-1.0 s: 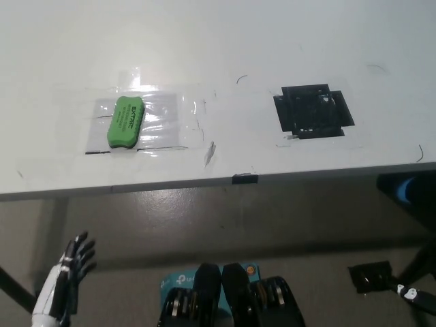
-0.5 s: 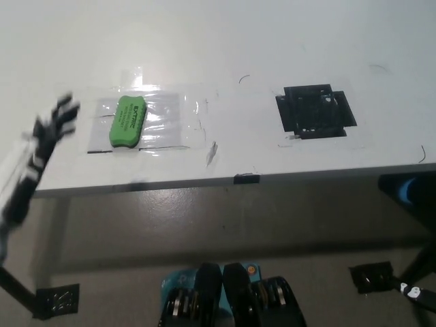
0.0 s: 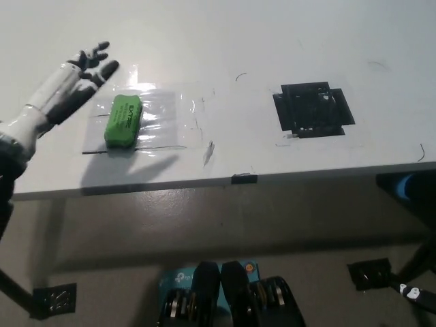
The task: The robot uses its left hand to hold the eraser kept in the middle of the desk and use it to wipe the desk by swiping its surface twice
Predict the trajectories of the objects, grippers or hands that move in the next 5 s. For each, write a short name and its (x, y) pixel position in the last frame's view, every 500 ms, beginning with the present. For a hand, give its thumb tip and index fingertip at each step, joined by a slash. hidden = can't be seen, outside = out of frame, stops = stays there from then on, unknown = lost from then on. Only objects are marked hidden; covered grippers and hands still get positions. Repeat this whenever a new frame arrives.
green eraser: (125, 121) (125, 121) (125, 121) (125, 121) (125, 121) (125, 121) (125, 121) (123, 122) (122, 123) (131, 124) (171, 127)
left robot hand: (116, 63)/(108, 44) (153, 121)/(127, 96) (156, 142)/(127, 102) (170, 63)/(143, 17) (180, 98)/(153, 44) (174, 117)/(146, 64) (182, 138)/(151, 91) (185, 142)/(151, 102) (185, 137)/(148, 102) (195, 134)/(156, 102) (234, 143)/(197, 107)
right robot hand: (389, 283)/(435, 249) (389, 285)/(435, 251) (388, 288)/(435, 253) (393, 294)/(435, 258) (391, 296)/(435, 259) (386, 299)/(435, 261) (384, 300)/(430, 260) (382, 299)/(428, 259) (380, 296)/(426, 256) (379, 288)/(423, 246) (372, 282)/(415, 235)

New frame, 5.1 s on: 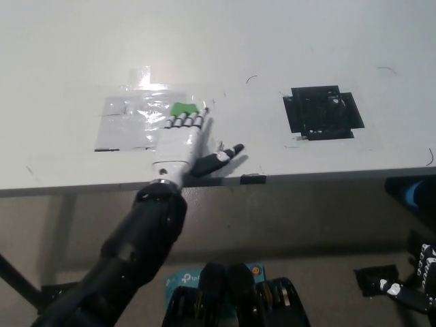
green eraser: (181, 128) (231, 132) (260, 136) (252, 135) (216, 131) (145, 129) (103, 130) (100, 131) (105, 132) stops
left robot hand: (243, 146)/(207, 109) (290, 170)/(261, 123) (315, 187)/(292, 133) (305, 186)/(284, 131) (272, 171)/(245, 123) (208, 152)/(171, 113) (168, 144)/(128, 110) (165, 132)/(126, 94) (168, 113)/(129, 67) (145, 59)/(85, 12) (149, 186)/(95, 117)
right robot hand: (371, 281)/(413, 232) (364, 280)/(402, 230) (356, 281)/(395, 229) (356, 281)/(396, 232) (362, 281)/(404, 234) (371, 283)/(416, 239) (378, 285)/(427, 245) (383, 287)/(432, 250) (387, 289)/(435, 253) (396, 293)/(435, 259) (399, 288)/(435, 256)

